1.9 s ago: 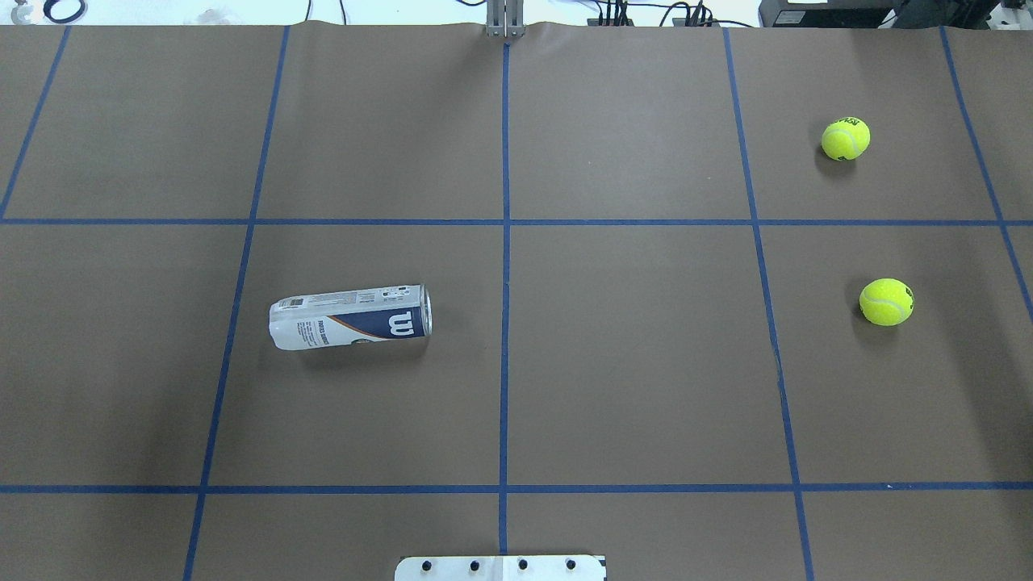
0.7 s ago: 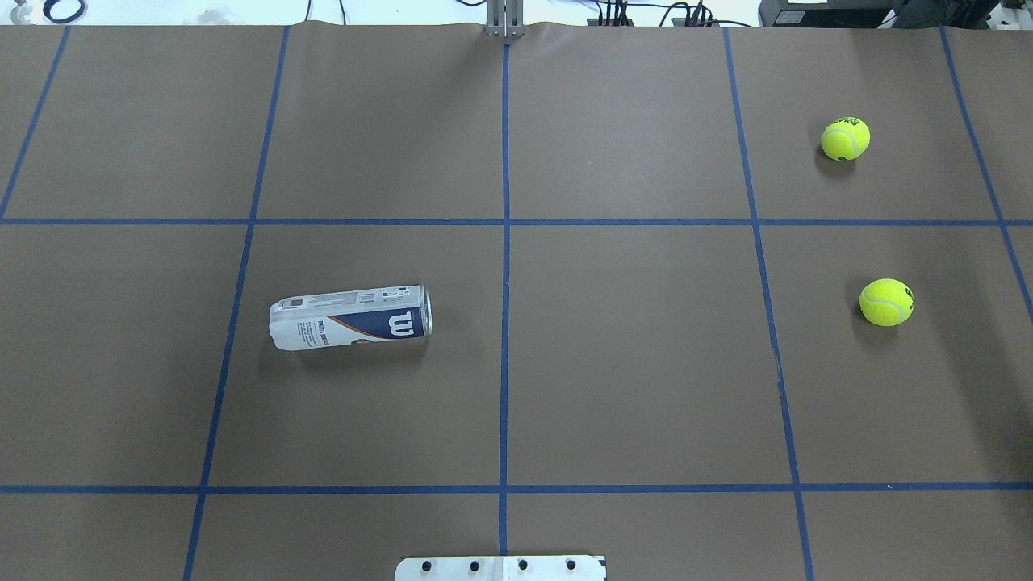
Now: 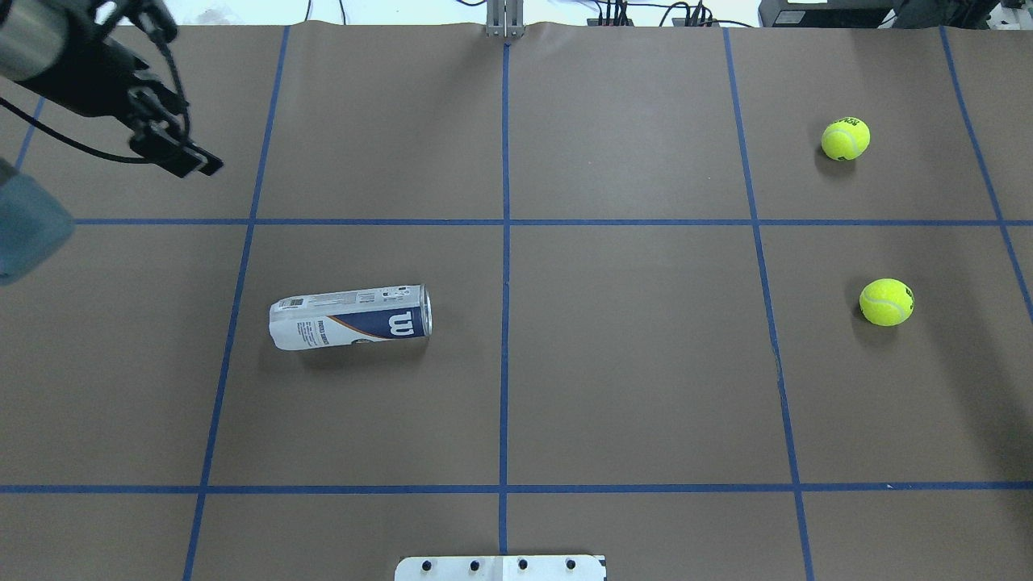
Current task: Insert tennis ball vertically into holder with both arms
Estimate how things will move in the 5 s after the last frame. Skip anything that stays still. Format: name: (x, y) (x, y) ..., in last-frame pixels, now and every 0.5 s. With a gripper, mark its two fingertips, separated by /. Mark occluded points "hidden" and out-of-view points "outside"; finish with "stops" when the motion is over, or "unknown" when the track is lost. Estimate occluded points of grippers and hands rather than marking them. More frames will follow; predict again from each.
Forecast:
white and blue tennis ball can: (350, 318) (350, 318) (350, 318) (350, 318) (350, 318) (350, 318) (350, 318) (350, 318) (350, 318) (351, 318) (380, 284)
robot's left gripper: (181, 113)/(211, 168) (345, 172)/(367, 235) (398, 229)/(408, 293) (412, 251)/(419, 312) (416, 254)/(420, 314) (419, 262)/(421, 321) (422, 273)/(423, 332) (419, 276)/(420, 334) (419, 278)/(420, 336) (418, 286)/(420, 335) (425, 243)/(428, 293)

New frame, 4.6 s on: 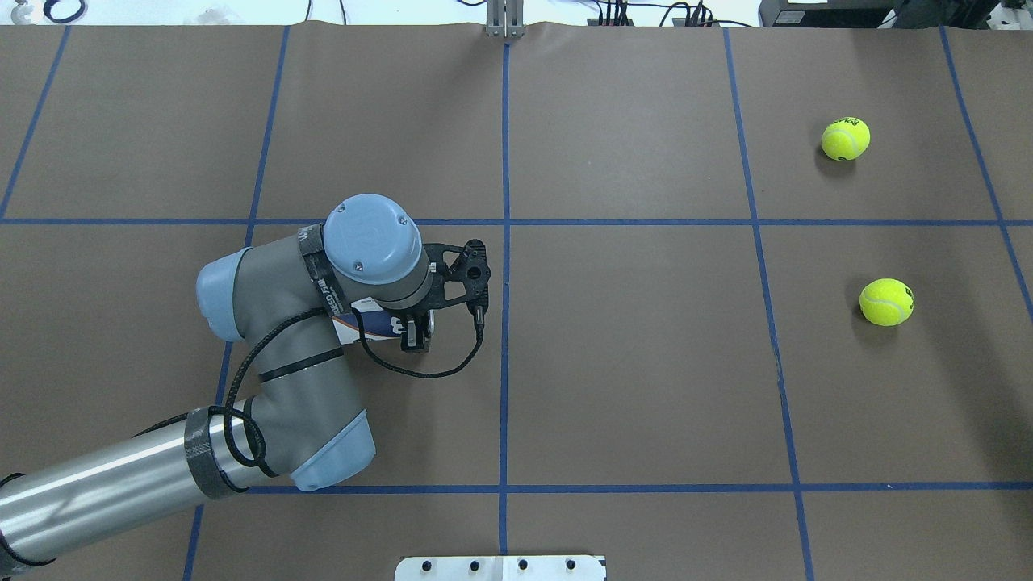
white and blue tennis ball can: (352, 318) (388, 273) (425, 228) (455, 188) (442, 183) (430, 181) (441, 196) (447, 199) (450, 209) stops
robot's left gripper: (420, 283)/(422, 332) (424, 222)/(431, 274) (448, 131)/(482, 184) (456, 98)/(503, 142) (423, 93)/(466, 127) (390, 123)/(427, 153) (407, 141)/(444, 175) (417, 147)/(454, 183) (421, 158)/(458, 194) (420, 158)/(460, 198) (421, 151)/(467, 197)

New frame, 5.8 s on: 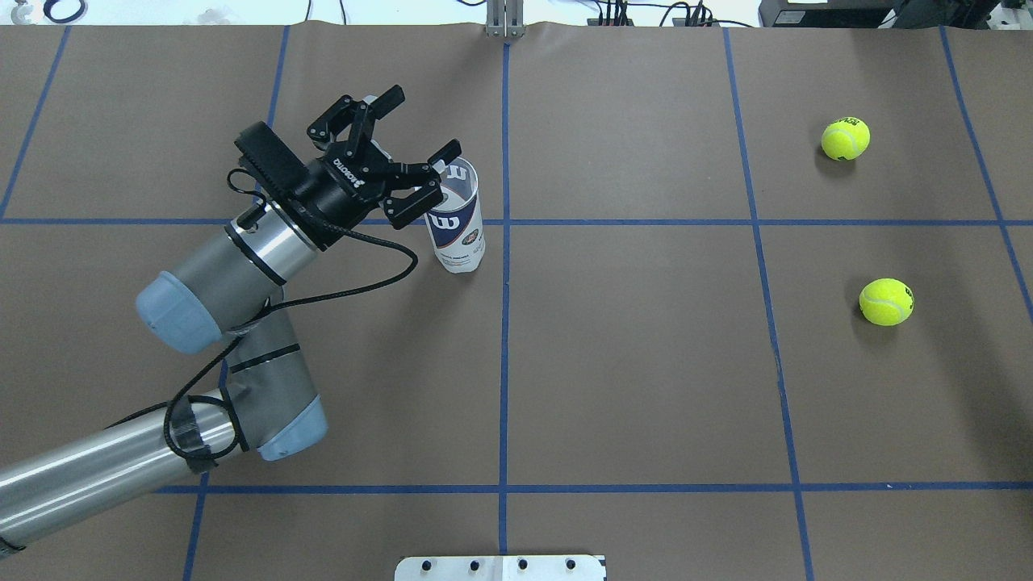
yellow tennis ball: (886, 302) (886, 302) (886, 302) (886, 302) (886, 302) (886, 302) (886, 302) (885, 302) (884, 302) (873, 281) (849, 240)
robot's left gripper: (402, 95)/(455, 144) (331, 140)/(380, 179) (335, 215)/(377, 252) (343, 225)/(386, 259) (346, 224)/(389, 258) (348, 224)/(390, 258) (348, 225)/(391, 259) (347, 226)/(389, 261) (349, 225)/(391, 260) (350, 225)/(392, 260) (374, 243)/(418, 279)
robot's right gripper: outside outside outside (984, 203)/outside (893, 239)/(951, 242) (868, 271)/(925, 271) (857, 284)/(914, 281) (851, 299)/(908, 293) (855, 301)/(895, 296) (844, 283)/(883, 278) (818, 236)/(856, 234)

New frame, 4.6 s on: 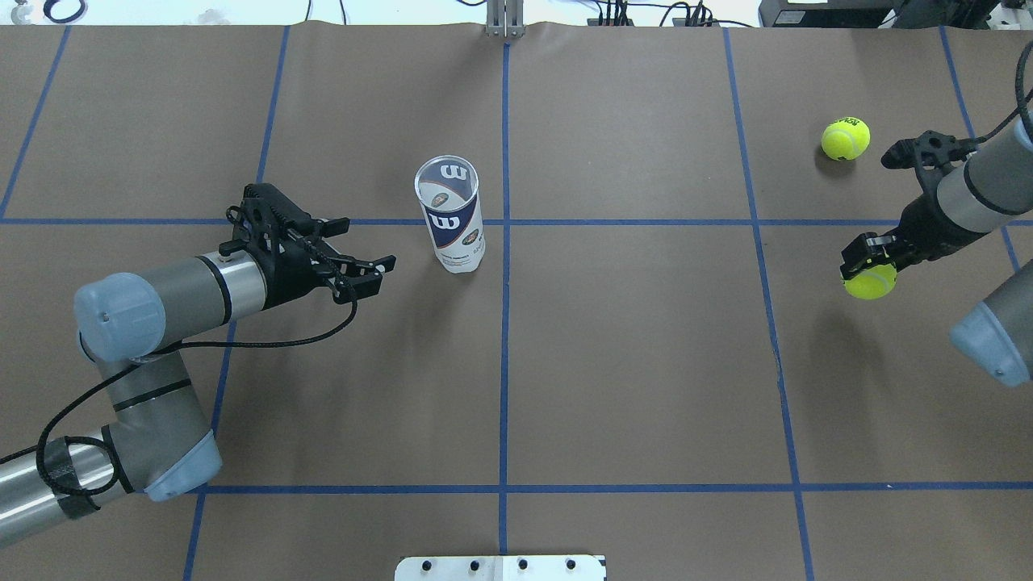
yellow tennis ball: (870, 276) (841, 231) (810, 199) (785, 177) (773, 171) (754, 163) (734, 155) (702, 147) (621, 144) (519, 144) (456, 140)
robot's left gripper: (351, 228)/(393, 262) (384, 244)/(428, 280) (412, 236)/(458, 272) (412, 227)/(459, 262) (422, 222)/(469, 256) (422, 219)/(469, 253) (429, 219)/(475, 252) (434, 218)/(481, 251) (447, 213)/(493, 246) (444, 208)/(491, 240) (445, 206)/(489, 235)
robot's right gripper: (839, 273)/(878, 268) (812, 227)/(850, 226) (780, 193)/(818, 196) (755, 171)/(795, 175) (748, 166)/(788, 170) (738, 161)/(779, 165) (709, 149)/(750, 154) (672, 139)/(715, 146) (600, 132)/(646, 144) (487, 134)/(540, 150) (422, 128)/(477, 145)

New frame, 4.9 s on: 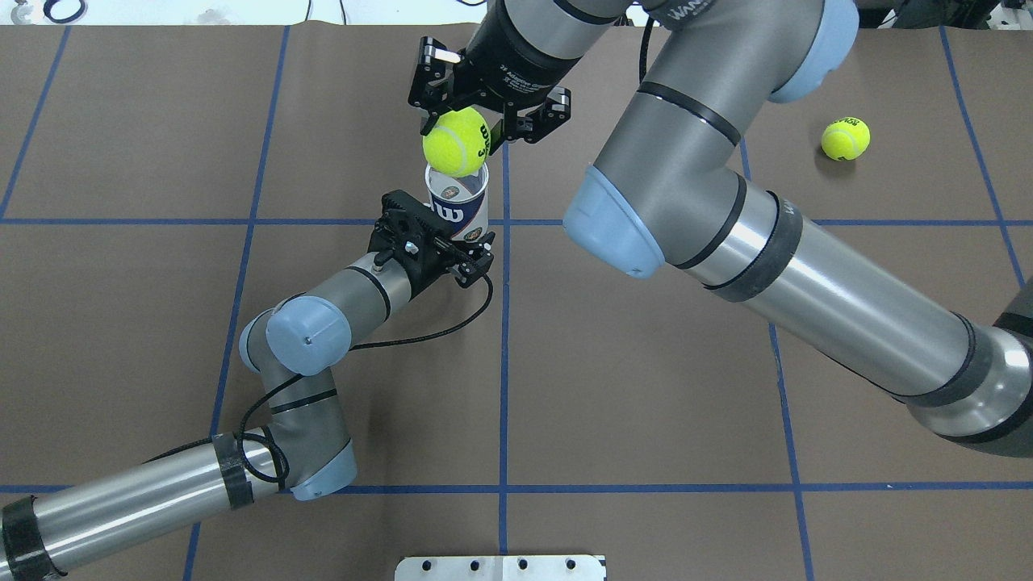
yellow tennis ball: (457, 142) (451, 131) (453, 129) (460, 131) (458, 145) (459, 185) (462, 224) (462, 226) stops
robot's right gripper: (429, 131)/(485, 147) (416, 117)/(471, 133) (427, 120)/(479, 134) (433, 123)/(484, 136) (431, 141)/(482, 153) (423, 139)/(488, 156) (416, 129)/(488, 148) (451, 98)/(522, 115) (521, 68)/(588, 80) (625, 49)/(688, 50) (704, 41)/(765, 32)

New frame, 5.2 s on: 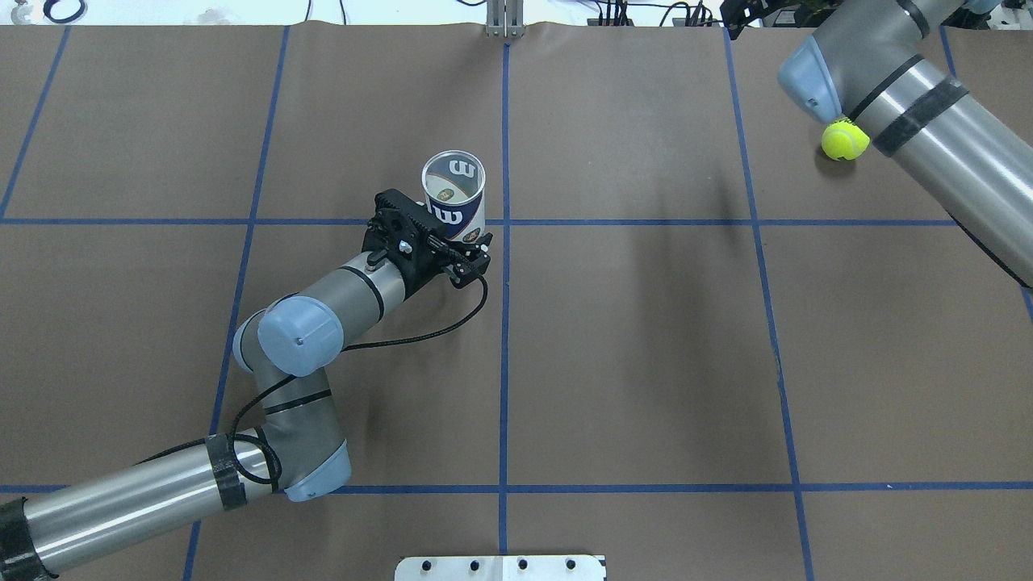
yellow tennis ball: (846, 139) (846, 139) (846, 139) (846, 139) (849, 138) (834, 114) (779, 62) (663, 56) (551, 92) (492, 123) (464, 152)
robot's right gripper: (731, 38)/(791, 26) (790, 71)/(844, 50) (812, 117)/(862, 93) (812, 147)/(860, 122) (817, 152)/(864, 126) (833, 128)/(867, 109) (771, 60)/(808, 52) (614, 54)/(655, 58) (503, 87)/(551, 94) (458, 138)/(509, 143) (433, 154)/(485, 158)

